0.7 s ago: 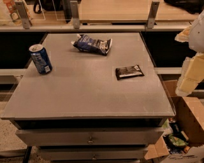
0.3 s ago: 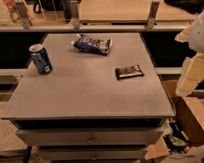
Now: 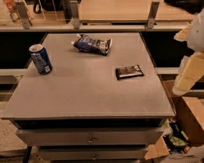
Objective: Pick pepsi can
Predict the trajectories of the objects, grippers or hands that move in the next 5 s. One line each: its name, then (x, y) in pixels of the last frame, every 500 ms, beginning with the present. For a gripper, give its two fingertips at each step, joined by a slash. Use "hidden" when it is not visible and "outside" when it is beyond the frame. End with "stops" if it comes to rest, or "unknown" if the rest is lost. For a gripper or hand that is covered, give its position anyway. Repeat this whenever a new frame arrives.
blue pepsi can: (41, 59) (41, 59) (41, 59) (41, 59) (41, 59) (41, 59) (41, 59) (40, 59) (38, 60) (34, 59) (35, 57)
robot gripper: (178, 93)/(176, 38) (147, 82)/(155, 33) (114, 73)/(128, 31) (81, 65)/(97, 29) (48, 57)/(67, 28) (43, 63)/(62, 33) (34, 69)/(52, 40) (27, 72)/(43, 45) (22, 72)/(37, 48) (19, 69)/(32, 50) (23, 65)/(32, 51)

